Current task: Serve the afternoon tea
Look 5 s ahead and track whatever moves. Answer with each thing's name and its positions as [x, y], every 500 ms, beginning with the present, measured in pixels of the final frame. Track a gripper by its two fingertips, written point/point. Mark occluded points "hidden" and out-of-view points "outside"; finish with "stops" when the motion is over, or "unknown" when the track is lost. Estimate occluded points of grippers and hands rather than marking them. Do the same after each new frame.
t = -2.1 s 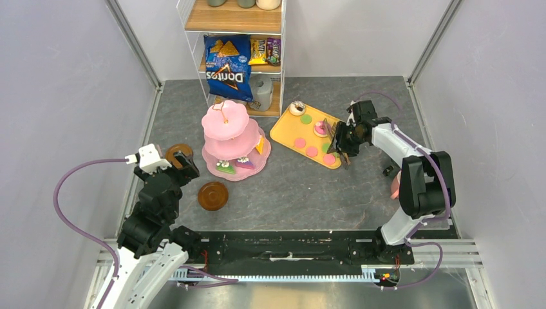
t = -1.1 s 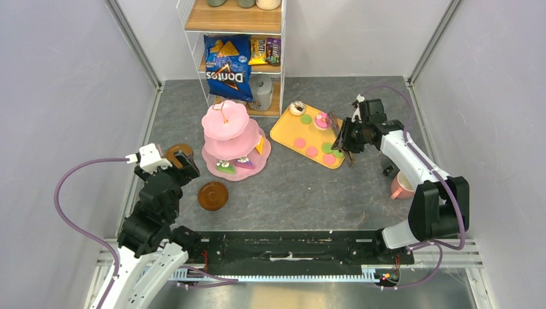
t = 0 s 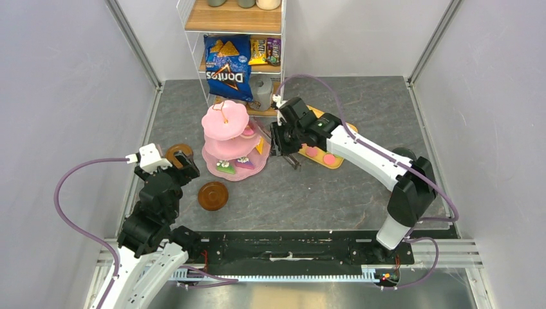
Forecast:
metal tongs: [276, 143] [276, 148] [280, 145] [315, 132] [322, 125] [316, 121] [311, 122] [313, 124] [316, 123] [315, 118] [312, 119]
robot's right gripper: [271, 154]/[278, 152] [271, 159]/[279, 157] [271, 157]/[282, 153] [308, 138]/[320, 135] [317, 132]/[329, 132] [310, 127]/[321, 127] [306, 130]/[315, 131] [309, 138]/[318, 138] [311, 135]/[321, 136] [309, 123]/[320, 124] [308, 127]/[318, 128]

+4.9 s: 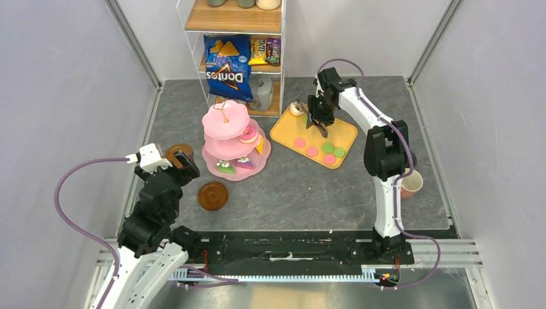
metal tongs: [312, 119] [313, 120] [315, 126] [314, 125] [313, 120] [312, 125] [311, 124] [313, 125] [312, 134] [302, 146] [274, 159]
white frosted donut: [297, 108] [298, 111] [296, 113] [296, 114] [296, 114] [296, 114] [294, 114] [294, 116] [289, 122] [273, 131] [243, 147]
robot's right gripper: [308, 127]/[318, 128] [309, 127]/[317, 128] [311, 138]/[318, 138] [311, 136]/[321, 136] [308, 130]/[318, 130] [308, 134]/[318, 135] [306, 133]/[315, 133] [309, 134]/[315, 134] [315, 139]/[320, 139] [300, 157]/[306, 155] [271, 175]/[277, 172]

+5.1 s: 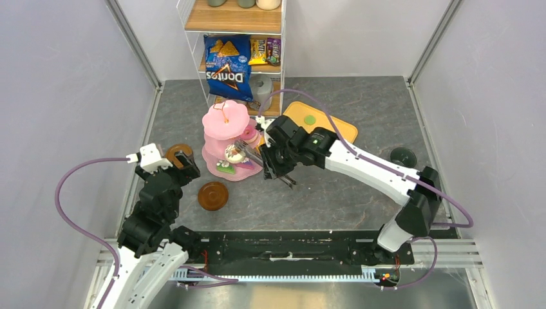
metal tongs: [264, 163] [257, 160] [255, 160] [254, 161] [263, 161] [296, 155] [313, 140] [321, 131] stops
white frosted donut: [235, 153] [226, 145] stops
robot's right gripper: [266, 176]/[271, 173] [254, 170]/[260, 167] [251, 170]/[258, 167] [248, 169]/[257, 166] [256, 175]/[265, 170] [300, 164]/[312, 160] [320, 146]/[332, 144] [317, 141]/[329, 139] [317, 143]/[328, 141] [319, 143]/[327, 141] [325, 139]/[334, 137]

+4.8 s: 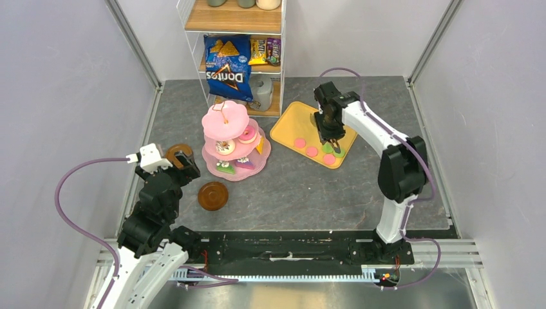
metal tongs: [327, 133] [317, 125] [279, 117] [262, 120] [253, 124] [250, 127] [256, 124] [287, 116] [324, 138] [338, 149] [339, 152]
green macaron: [317, 117] [301, 103] [255, 91] [238, 99] [228, 107] stops
robot's right gripper: [324, 143]/[332, 141] [314, 135]/[323, 132] [278, 127]/[287, 121] [262, 130]/[270, 124] [253, 136]/[260, 129] [249, 138]/[259, 128] [258, 138]/[268, 129] [288, 126]/[301, 119] [321, 151]/[334, 147] [334, 162]/[347, 161] [334, 166]/[346, 164]

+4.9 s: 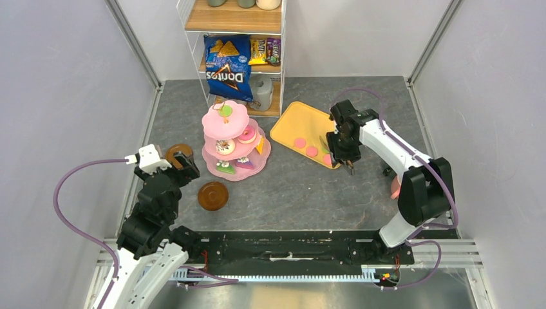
metal tongs: [339, 152] [341, 155] [338, 157] [335, 158] [334, 158] [335, 161] [331, 150] [310, 137] [279, 136] [264, 139] [267, 140]
green macaron: [328, 148] [328, 148] hidden hidden [323, 146] hidden [318, 132] [291, 114] [254, 112] [239, 119] [237, 122]
robot's right gripper: [334, 166]/[346, 164] [334, 170]/[346, 168] [332, 172]/[343, 171] [329, 170]/[341, 169] [330, 171]/[342, 169] [332, 173]/[342, 171] [332, 162]/[342, 159] [307, 146]/[317, 141] [274, 143]/[283, 137] [262, 152]/[272, 144] [260, 151]/[272, 141]

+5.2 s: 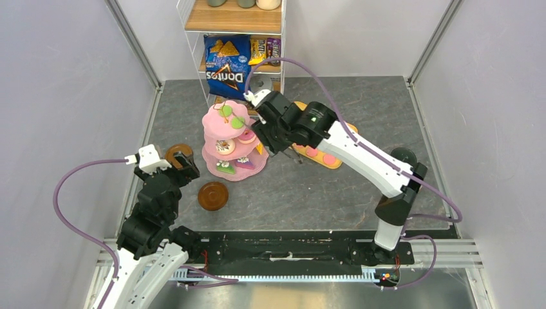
metal tongs: [272, 138] [318, 135] [337, 152] [345, 157] [343, 155] [335, 152] [329, 150] [330, 152] [330, 155] [333, 154] [334, 148]
green macaron: hidden [339, 152] hidden hidden hidden hidden [319, 140] [319, 141] [319, 142] hidden hidden
robot's right gripper: [269, 147]/[282, 137] [315, 146]/[330, 140] [335, 164]/[350, 161] [340, 169]/[354, 168] [339, 172]/[351, 171] [334, 173]/[344, 172] [325, 161]/[337, 159] [326, 163]/[339, 162] [326, 167]/[338, 165] [330, 166]/[340, 164] [328, 154]/[338, 152]

